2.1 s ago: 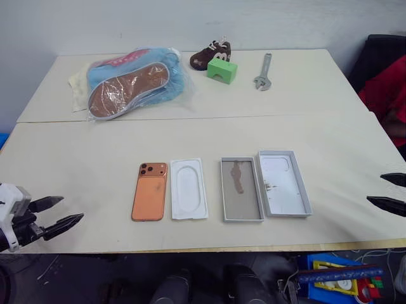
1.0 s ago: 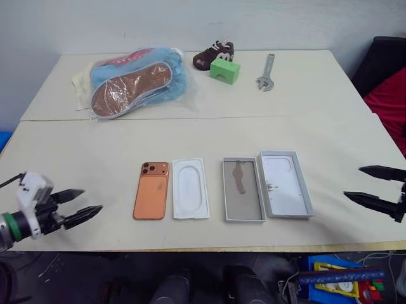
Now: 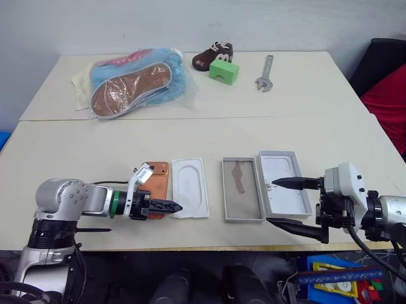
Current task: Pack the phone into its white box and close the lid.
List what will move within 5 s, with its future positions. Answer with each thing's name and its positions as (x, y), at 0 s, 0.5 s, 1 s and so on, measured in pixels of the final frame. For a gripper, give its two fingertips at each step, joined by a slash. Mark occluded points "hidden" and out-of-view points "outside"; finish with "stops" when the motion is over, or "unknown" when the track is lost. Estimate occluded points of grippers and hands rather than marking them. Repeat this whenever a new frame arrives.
orange phone: (152, 190) (152, 190) (152, 190) (152, 190) (144, 190) (138, 188) stops
white moulded insert tray: (190, 188) (209, 185) (209, 190) (209, 190) (207, 186) (189, 183) (190, 179) (211, 179) (229, 183) (234, 188) (233, 188)
white box base with grey interior: (244, 189) (244, 189) (244, 189) (244, 189) (243, 188) (245, 189) (238, 188) (233, 187) stops
white box lid with phone picture: (284, 184) (284, 184) (283, 184) (282, 184) (280, 182) (282, 183) (290, 185) stops
left gripper: (183, 208)/(178, 209) (188, 198)/(183, 200) (176, 198)/(172, 200) (199, 199)/(194, 202) (198, 198)/(195, 200) (177, 197)/(174, 199) (177, 195)/(175, 197) (198, 193)/(195, 195) (216, 195)/(213, 197) (224, 193)/(219, 195) (222, 185)/(216, 192)
right gripper: (271, 182)/(266, 219) (269, 185)/(264, 222) (249, 199)/(248, 237) (252, 197)/(250, 235) (255, 198)/(252, 236) (243, 211)/(243, 230) (224, 217)/(225, 221) (240, 207)/(239, 227) (270, 196)/(265, 232) (278, 193)/(269, 228) (265, 188)/(258, 218)

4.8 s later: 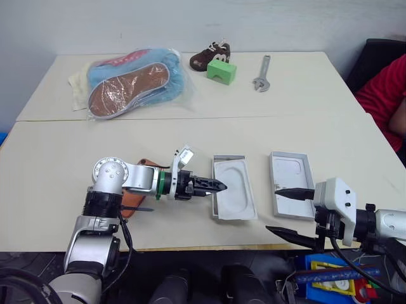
orange phone: (136, 188) (135, 189) (134, 190) (134, 190) (134, 190) (131, 190) (132, 190) (143, 192) (161, 196) (166, 195) (170, 189)
white moulded insert tray: (234, 189) (231, 187) (229, 184) (227, 183) (226, 182) (223, 182) (225, 182) (229, 184) (234, 187) stops
white box base with grey interior: (232, 187) (230, 186) (228, 185) (227, 185) (226, 184) (223, 183) (225, 183) (229, 185) (234, 189) stops
white box lid with phone picture: (293, 186) (292, 185) (292, 185) (292, 184) (292, 184) (288, 183) (291, 184) (297, 187) (301, 191) stops
left gripper: (227, 187)/(219, 191) (213, 181)/(211, 195) (199, 176)/(203, 199) (193, 173)/(200, 202) (196, 175)/(203, 203) (154, 185)/(160, 205) (128, 194)/(126, 202) (139, 198)/(131, 202) (158, 197)/(151, 201) (177, 196)/(170, 201) (182, 199)/(177, 202)
right gripper: (274, 192)/(265, 227) (252, 182)/(247, 205) (230, 173)/(229, 182) (218, 172)/(218, 174) (216, 183)/(216, 184) (201, 180)/(201, 182) (181, 190)/(182, 192) (174, 197)/(175, 199) (180, 197)/(180, 199) (180, 197)/(180, 199) (200, 179)/(201, 182)

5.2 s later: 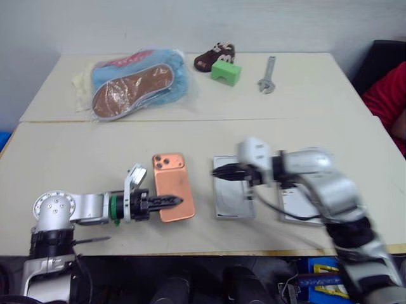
orange phone: (173, 187) (206, 180) (234, 181) (234, 182) (234, 183) (235, 183) (233, 183) (229, 182) (226, 182) (223, 182) hidden
white moulded insert tray: (233, 186) (235, 186) (236, 186) (235, 185) (234, 185) (235, 185) (233, 184) (229, 184) (226, 184) (223, 184) hidden
white box base with grey interior: (233, 187) (235, 187) (236, 187) (235, 186) (234, 186) (235, 186) (233, 185) (229, 184) (227, 184) stops
white box lid with phone picture: (301, 189) (301, 188) (302, 188) (301, 188) (300, 187) (301, 187) (300, 185) (275, 182) (237, 179) (199, 177) (209, 178)
left gripper: (183, 200)/(179, 203) (215, 194)/(211, 196) (244, 194)/(239, 196) (238, 198)/(233, 200) (233, 203)/(226, 205) (191, 188)/(192, 217) (186, 169)/(187, 202) (183, 167)/(185, 193) (181, 172)/(181, 187) (178, 176)/(177, 181) (195, 172)/(195, 175)
right gripper: (211, 170)/(212, 174) (253, 171)/(246, 189) (273, 172)/(259, 203) (272, 175)/(258, 204) (270, 177)/(257, 205) (288, 176)/(266, 194) (289, 179)/(275, 188) (265, 180)/(261, 186) (230, 177)/(229, 182) (195, 174)/(198, 178) (219, 181)/(222, 185)

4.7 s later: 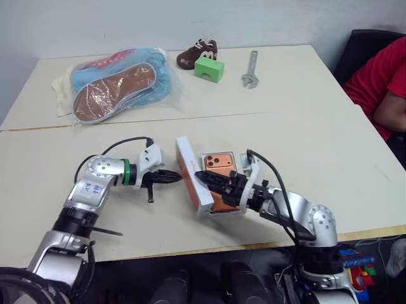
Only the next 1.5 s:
white box base with grey interior: (223, 184) (227, 185) (233, 186) (236, 187)
white box lid with phone picture: (195, 175) (219, 179) (233, 182) (237, 183)
left gripper: (182, 176)/(181, 179) (204, 170)/(204, 172) (213, 169)/(213, 171) (219, 171)/(218, 174)
right gripper: (195, 173)/(198, 177) (235, 187)/(238, 191) (242, 194)/(242, 197) (238, 197)/(237, 200)

